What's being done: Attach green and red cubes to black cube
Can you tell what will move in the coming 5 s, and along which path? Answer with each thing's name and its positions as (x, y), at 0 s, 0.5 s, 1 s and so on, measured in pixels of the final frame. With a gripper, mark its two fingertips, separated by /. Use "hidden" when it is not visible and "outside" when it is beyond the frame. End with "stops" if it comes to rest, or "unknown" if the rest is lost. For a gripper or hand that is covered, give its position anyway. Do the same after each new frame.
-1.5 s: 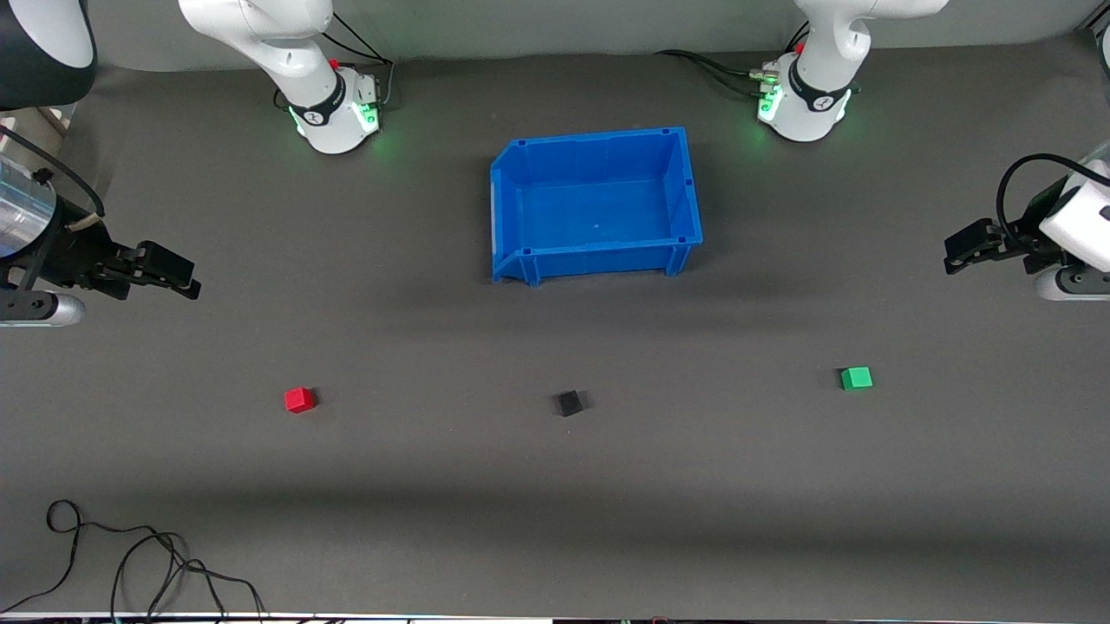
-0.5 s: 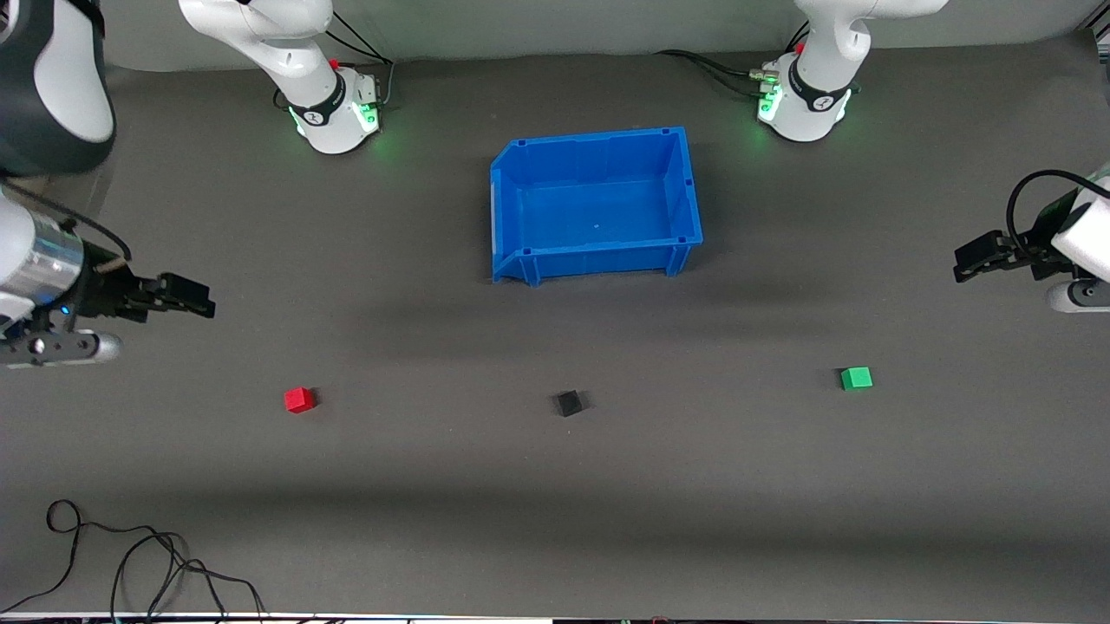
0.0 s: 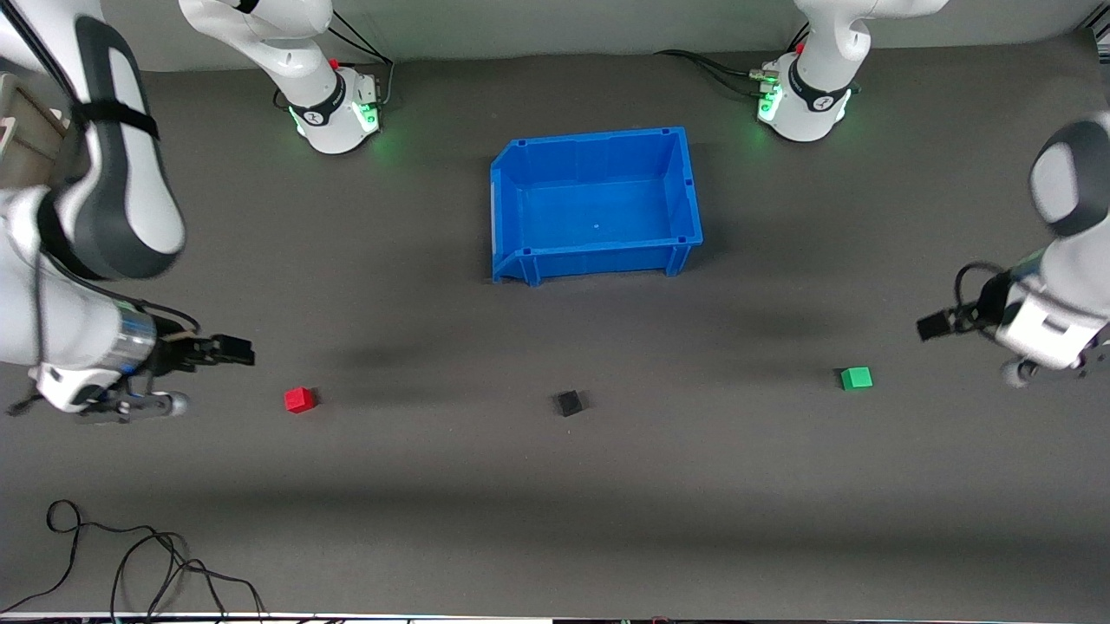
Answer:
green cube: (857, 378) (857, 378) (857, 378) (857, 378) (857, 379) (857, 379) (859, 382) (845, 407) (776, 414) (739, 413) (732, 414)
robot's left gripper: (923, 335)/(983, 321) (896, 382)/(927, 345) (888, 399)/(891, 356) (867, 405)/(864, 362) (867, 404)/(865, 372) (860, 397)/(859, 365) (862, 391)/(861, 371) (856, 422)/(853, 402) (766, 428)/(763, 406) (736, 426)/(732, 404) (737, 427)/(734, 405)
robot's right gripper: (198, 366)/(252, 360) (241, 382)/(289, 375) (266, 396)/(312, 386) (279, 403)/(322, 392) (286, 407)/(327, 397) (284, 407)/(322, 398) (286, 408)/(320, 399) (286, 409)/(321, 400) (288, 412)/(322, 404) (296, 413)/(319, 407) (298, 412)/(317, 408)

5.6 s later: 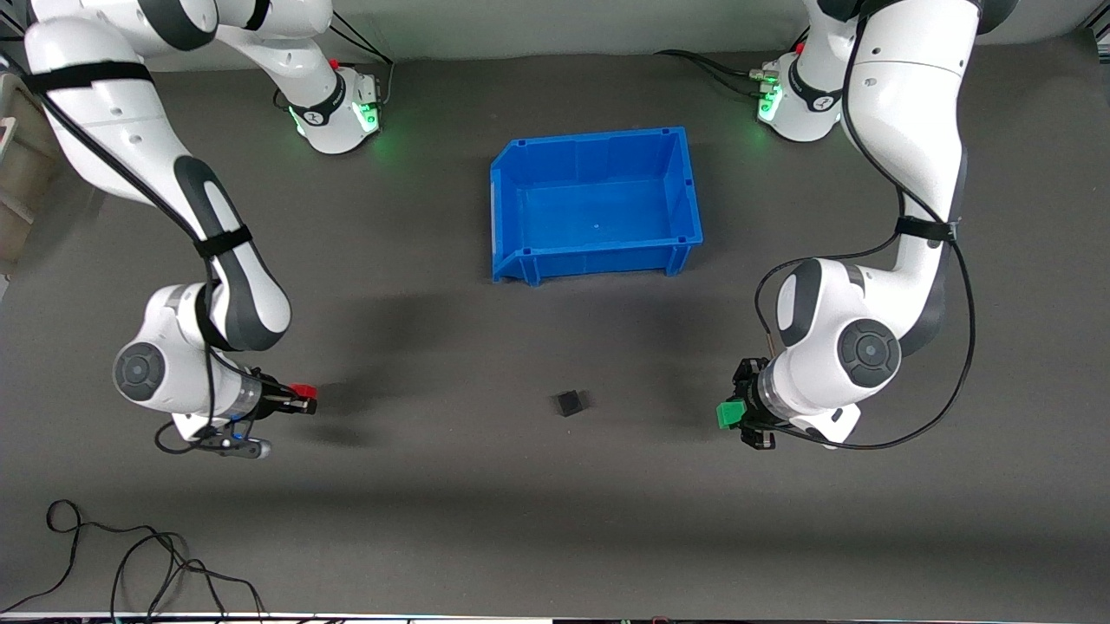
red cube: (303, 397) (341, 390) (422, 386) (462, 397) (499, 406) (506, 410) (506, 411) (507, 411) (517, 414) stops
green cube: (732, 414) (698, 421) (650, 419) (629, 412) (604, 395) (594, 390) (589, 394) (583, 397) (565, 394) stops
black cube: (569, 402) (569, 402) (569, 402) (569, 402) (569, 402) (569, 402) (569, 402) (564, 404) (546, 402) stops
robot's left gripper: (734, 426)/(731, 404) (702, 433)/(698, 412) (651, 427)/(647, 407) (636, 421)/(629, 402) (609, 401)/(602, 382) (601, 398)/(594, 380) (597, 402)/(590, 384) (591, 406)/(584, 388) (572, 404)/(566, 386) (567, 403)/(561, 385) (571, 415)/(559, 381)
robot's right gripper: (295, 405)/(313, 408) (334, 392)/(347, 406) (419, 385)/(427, 404) (456, 394)/(464, 413) (495, 404)/(501, 423) (502, 407)/(507, 426) (502, 407)/(507, 426) (502, 408)/(507, 427) (515, 408)/(519, 427) stops

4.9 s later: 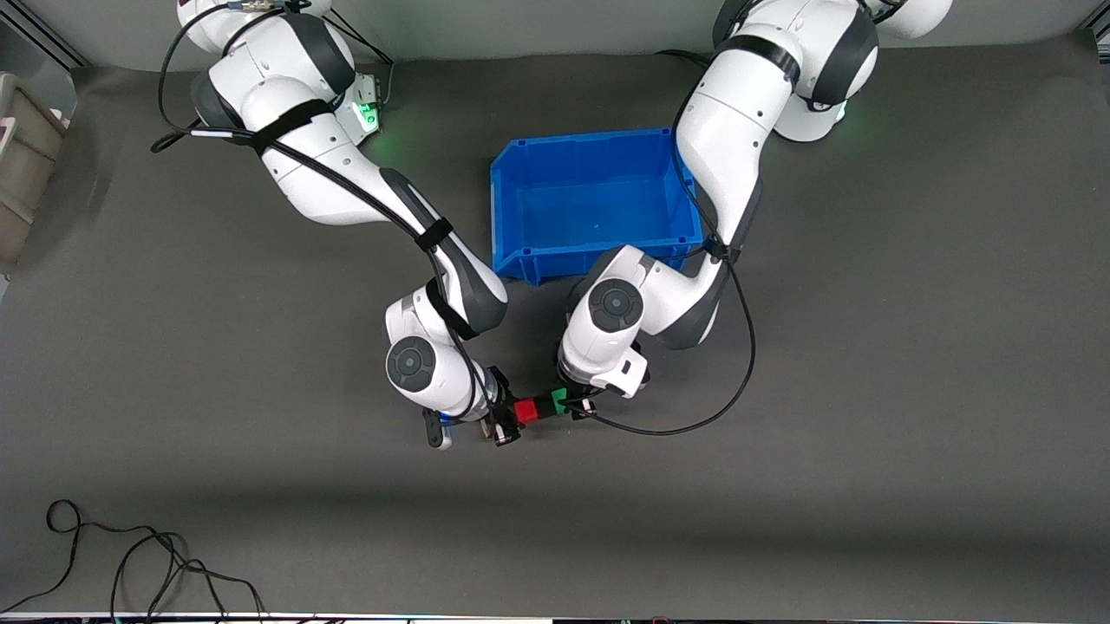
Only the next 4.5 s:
robot's left gripper: (568, 410)/(559, 384) (589, 428)/(581, 381) (697, 433)/(720, 383) (803, 392)/(851, 364) (893, 306)/(951, 292) (895, 271)/(965, 265) (918, 287)/(985, 276) (935, 290)/(1000, 277) stops
robot's right gripper: (515, 404)/(520, 427) (511, 397)/(521, 442) (445, 393)/(464, 443) (241, 305)/(290, 338) (153, 280)/(221, 286) (165, 287)/(229, 291) (158, 290)/(223, 294) (137, 284)/(202, 286) (136, 275)/(202, 276) (143, 273)/(207, 273)

